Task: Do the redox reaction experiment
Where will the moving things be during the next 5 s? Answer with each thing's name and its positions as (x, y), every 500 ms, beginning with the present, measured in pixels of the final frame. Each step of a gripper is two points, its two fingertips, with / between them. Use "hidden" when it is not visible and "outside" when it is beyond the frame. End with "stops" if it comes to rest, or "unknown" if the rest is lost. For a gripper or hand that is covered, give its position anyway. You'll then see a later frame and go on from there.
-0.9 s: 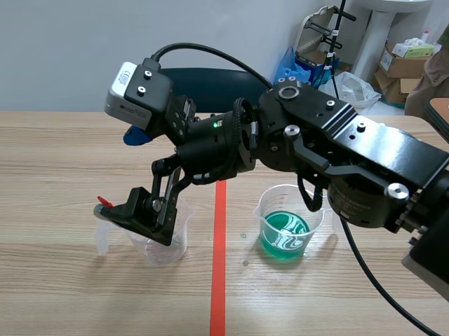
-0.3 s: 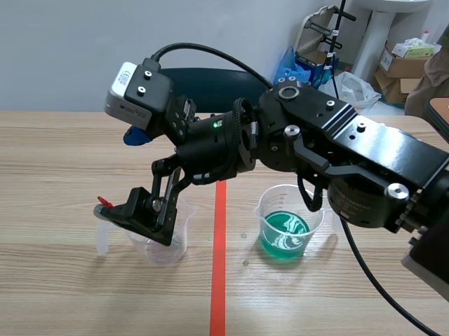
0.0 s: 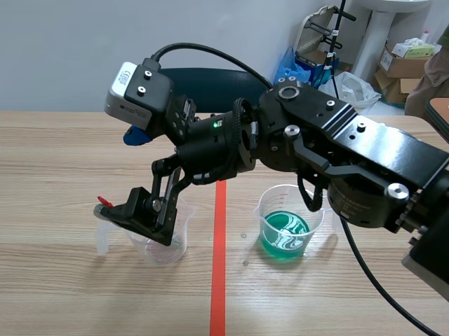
metal spoon with red handle: (135, 226) (135, 226) (135, 226) (135, 226) (135, 227) (134, 233) (133, 240) stops
robot's right gripper: (103, 203)/(131, 139) (103, 203)/(131, 139) (103, 203)/(131, 139) (103, 203)/(131, 139) (103, 203)/(131, 139) (97, 241)/(128, 171) (157, 181)/(210, 114) (249, 164)/(314, 103) (279, 156)/(353, 89) stops

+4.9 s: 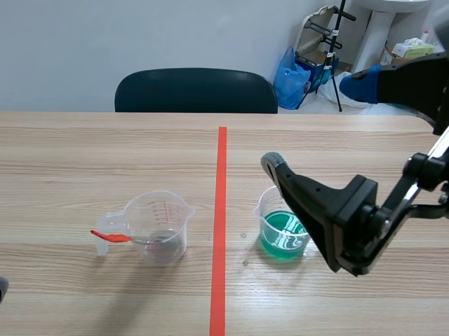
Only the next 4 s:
robot's right gripper: (279, 154)/(352, 87) (279, 154)/(352, 87) (279, 154)/(352, 87) (281, 162)/(352, 95) (281, 162)/(352, 96) (281, 162)/(352, 96) (283, 168)/(353, 102) stops

